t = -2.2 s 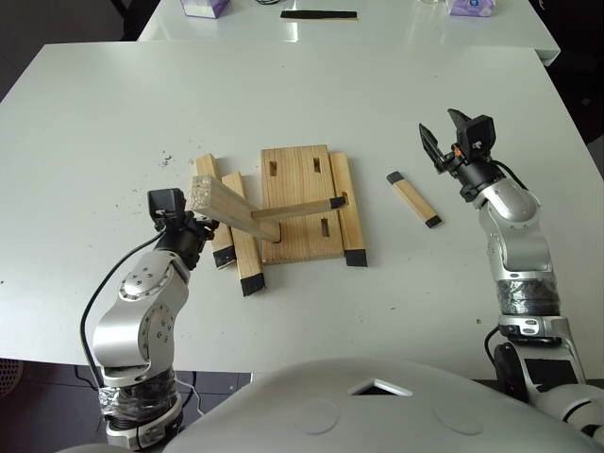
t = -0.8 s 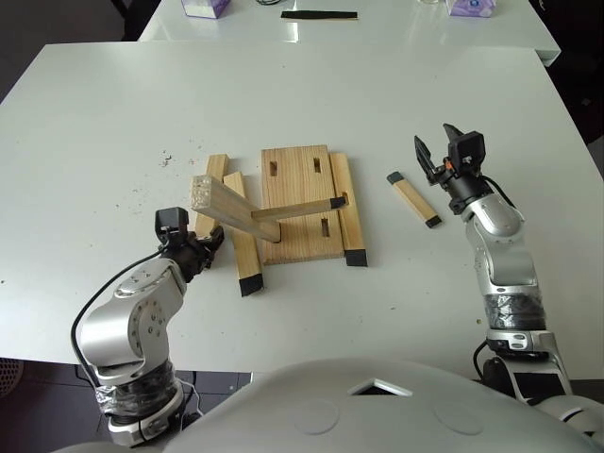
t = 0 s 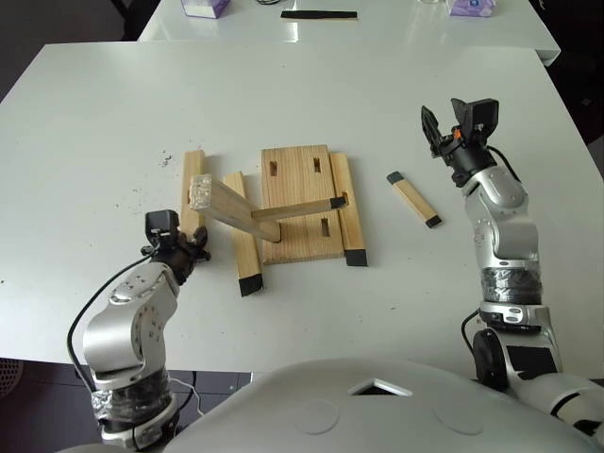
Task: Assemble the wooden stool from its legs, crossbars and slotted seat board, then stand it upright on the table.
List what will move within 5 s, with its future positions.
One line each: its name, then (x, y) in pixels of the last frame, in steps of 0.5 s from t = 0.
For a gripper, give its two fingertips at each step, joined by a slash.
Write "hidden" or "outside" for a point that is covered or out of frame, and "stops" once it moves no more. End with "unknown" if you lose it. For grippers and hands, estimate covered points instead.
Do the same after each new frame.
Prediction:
wooden leg with rough end: (235, 210) (235, 210) (235, 210) (235, 210) (235, 210) (235, 210) (235, 210) (237, 210) (240, 208) (243, 207) (247, 205)
short black-tipped wooden crossbar: (297, 210) (297, 210) (297, 210) (297, 210) (297, 210) (297, 210) (297, 210) (299, 209) (302, 206) (304, 204) (308, 201)
black-tipped wooden leg: (192, 202) hidden (277, 5) (294, 10) (314, 20) (327, 26) (357, 45) (401, 131) (393, 148) (386, 165) (382, 176)
left gripper: (176, 226)/(204, 227) outside (258, 0)/(288, 5) (271, 5)/(301, 34) (279, 28)/(302, 76) (289, 34)/(304, 86) (227, 34)/(251, 70) (163, 69)/(188, 49) (165, 76)/(189, 56) (167, 83)/(191, 63) (172, 90)/(195, 70)
right gripper: (422, 106)/(451, 98) outside outside outside outside outside (370, 0)/(382, 0) (366, 134)/(376, 109) (359, 154)/(366, 127) (352, 174)/(356, 146) (349, 188)/(350, 160)

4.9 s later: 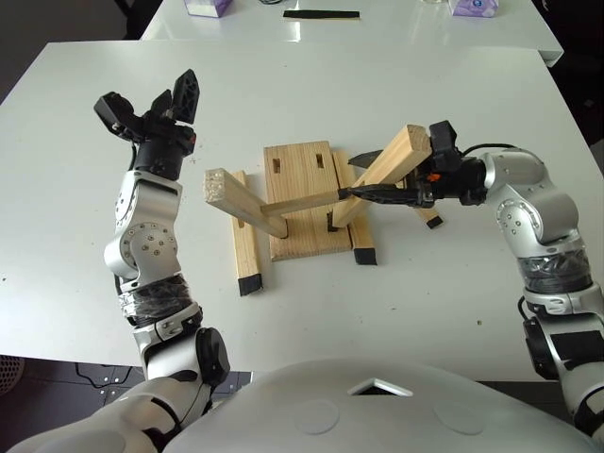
slotted wooden seat board: (305, 200) (311, 195) (313, 193) (312, 192) (314, 189) (315, 188) (315, 188) (316, 183) stops
wooden leg with rough end: (245, 206) (250, 196) (250, 190) (249, 188) (251, 183) (252, 181) (252, 180) (253, 174) stops
short black-tipped wooden crossbar: (306, 202) (310, 195) (311, 193) (310, 192) (312, 187) (312, 184) (312, 183) (312, 177) stops
black-tipped wooden leg: (379, 178) (387, 172) (387, 171) (380, 174) (374, 174) (371, 172) (370, 170) (368, 165) stops
black-tipped wooden leg: (354, 208) (359, 207) (360, 208) (360, 208) (361, 208) (361, 208) (361, 208) (361, 208) (361, 208) (361, 208) (366, 208)
left gripper: (169, 89)/(192, 69) (177, 84)/(200, 67) (183, 71)/(207, 57) outside (268, 0)/(310, 0) (312, 62)/(334, 66) (339, 146)/(345, 150) (330, 124)/(335, 128) (333, 147)/(338, 150) outside outside
right gripper: (346, 191)/(348, 161) (357, 182)/(356, 155) (359, 180)/(358, 154) (349, 186)/(349, 159) (343, 187)/(343, 160) (342, 187)/(340, 160) (340, 184)/(340, 158) (340, 179)/(338, 153) stops

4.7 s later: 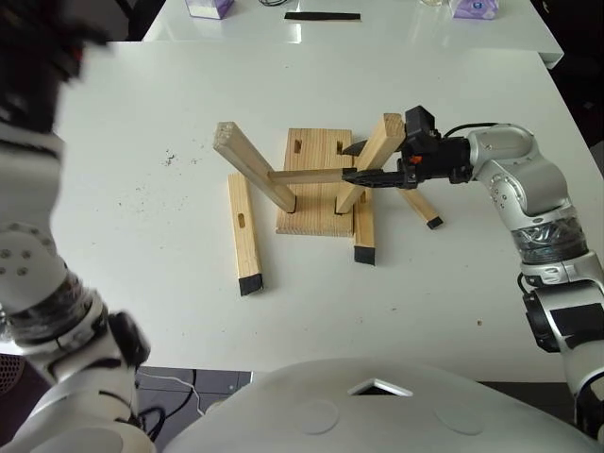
slotted wooden seat board: (317, 181) (312, 184) (308, 187) (307, 188) (307, 188) (304, 187) (301, 184) (307, 182) stops
wooden leg with rough end: (255, 169) (256, 175) (257, 180) (257, 181) (257, 182) (253, 181) (250, 175) (256, 169) stops
black-tipped wooden leg: (371, 163) (371, 164) (371, 165) (370, 165) (370, 164) (365, 160) (361, 155) (364, 155) stops
black-tipped wooden leg: (361, 208) (370, 208) (378, 208) stops
left gripper: outside outside (232, 126)/(236, 130) (210, 141)/(214, 142) (207, 156)/(212, 156) (217, 153)/(222, 153) (213, 145)/(218, 145) (235, 151)/(241, 152) (233, 89)/(240, 91) (233, 0)/(242, 0) (254, 17)/(261, 19)
right gripper: (342, 176)/(341, 152) (341, 183)/(342, 153) (340, 189)/(342, 154) (375, 176)/(391, 152) (396, 156)/(414, 146) (386, 128)/(391, 125) (381, 114)/(386, 112) (379, 131)/(384, 129) (363, 85)/(367, 83) (336, 0)/(339, 0) (331, 27)/(334, 25)

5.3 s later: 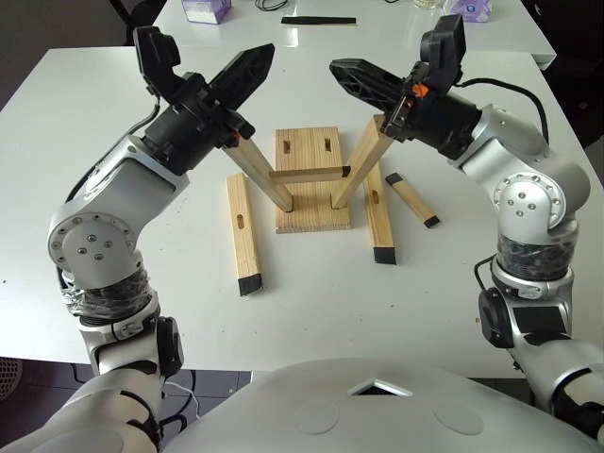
slotted wooden seat board: (311, 179) (311, 176) (311, 176) (307, 177) (302, 191) (297, 196) (291, 195) (287, 194) (286, 196) (288, 199) (289, 200)
wooden leg with rough end: (257, 168) (255, 164) (253, 164) (245, 165) (228, 156) (217, 146) (210, 135) (205, 126) (204, 126) (227, 114) (235, 111)
short black-tipped wooden crossbar: (310, 175) (310, 173) (308, 173) (300, 175) (275, 183) (255, 181) (238, 170) (224, 162) (222, 162) (229, 159) (231, 157)
black-tipped wooden leg: (363, 161) (364, 160) (362, 160) (355, 163) (316, 193) (282, 202) (251, 197) (226, 193) (222, 194) (210, 184) (208, 181)
black-tipped wooden leg: (243, 233) (243, 233) (243, 233) (241, 236) (236, 235) (232, 235) (228, 236) (226, 237) (224, 238) (211, 239) (208, 239)
left gripper: (270, 43)/(275, 46) (123, 26)/(129, 28) (254, 194)/(257, 198) (278, 210)/(281, 213) (269, 202)/(272, 205) (256, 198)/(259, 201) (241, 197)/(244, 200) (226, 196)/(229, 200) (238, 208)/(240, 211) (231, 200)/(233, 204) (213, 189)/(216, 193)
right gripper: (329, 67)/(332, 61) (384, 67)/(386, 62) (355, 190)/(356, 185) (338, 171)/(338, 167) (316, 191)/(316, 187) (321, 189)/(321, 185) (342, 173)/(343, 169) (358, 161)/(359, 159) (344, 172)/(345, 168) (351, 195)/(352, 192) (340, 162)/(341, 159)

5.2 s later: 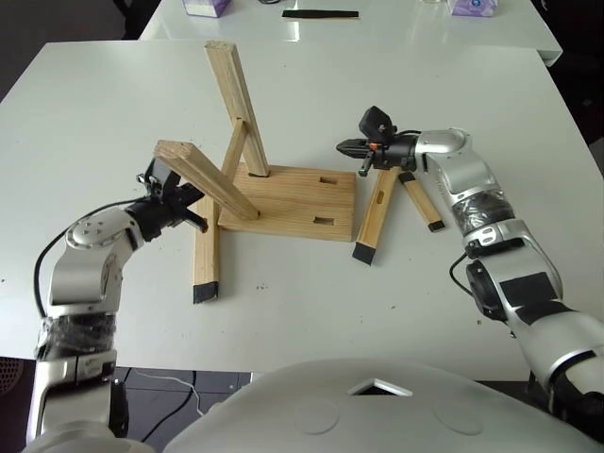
slotted wooden seat board: (290, 201) (291, 208) (300, 210) (301, 212) (304, 209) stops
wooden leg with rough end: (238, 110) (239, 116) (296, 106) (324, 108) (336, 108) stops
short black-tipped wooden crossbar: (232, 156) (232, 161) (263, 137) (280, 130) (290, 126) stops
black-tipped wooden leg: (207, 179) (202, 186) (218, 142) (231, 124) (242, 116) stops
short black-tipped wooden crossbar: (420, 201) (420, 201) (420, 201) (420, 201) (420, 201) (420, 201) (420, 201) (420, 201) (420, 201) (426, 178) (450, 76)
left gripper: (206, 184)/(209, 189) (254, 234)/(256, 237) (262, 222)/(264, 225) (258, 213)/(260, 216) (261, 203)/(264, 206) (209, 180)/(213, 181) (166, 167)/(171, 166) (160, 171)/(163, 171) (168, 175)/(172, 175) (165, 145)/(169, 145) (151, 37)/(158, 36)
right gripper: (336, 148)/(337, 145) (339, 173)/(340, 169) (342, 200)/(343, 196) (333, 217)/(333, 213) (333, 220)/(333, 217) (397, 198)/(404, 194) (435, 191)/(453, 185) (410, 212)/(444, 203) (418, 220)/(444, 213) (422, 192)/(440, 189) (445, 97)/(462, 98)

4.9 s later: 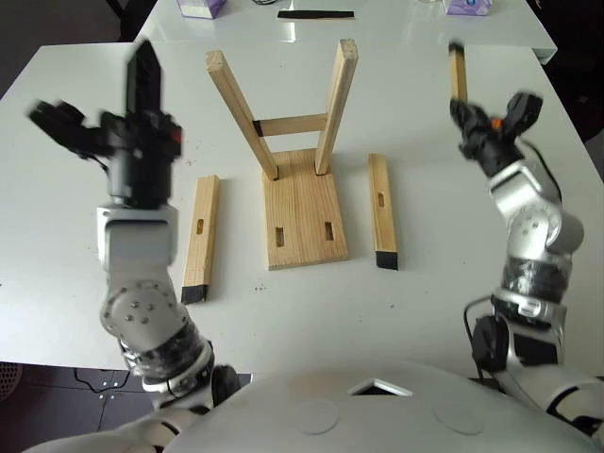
black-tipped wooden leg: (202, 239) (202, 239) (202, 239) (202, 239) (202, 239) (202, 239) (202, 239) (202, 239) (220, 237) (233, 233) (233, 233)
short black-tipped wooden crossbar: (459, 80) (417, 60) (376, 41) (334, 21) (326, 48) (317, 74) (269, 118) (160, 186) (190, 230) (194, 185) (205, 199)
left gripper: (142, 40)/(148, 39) (183, 26)/(197, 26) (224, 13)/(246, 13) (264, 0)/(295, 0) (276, 9)/(298, 14) (287, 18)/(301, 28) (258, 63)/(267, 77) (167, 162)/(178, 179) (198, 208)/(206, 223) (200, 160)/(210, 177) (212, 176)/(220, 193)
right gripper: (451, 100)/(469, 102) (419, 86)/(434, 80) (386, 72)/(398, 58) (354, 59)/(362, 36) (354, 82)/(357, 58) (354, 105)/(352, 80) (362, 121)/(364, 101) (383, 127)/(402, 121) (375, 134)/(394, 127) (367, 136)/(386, 129) (366, 139)/(384, 133)

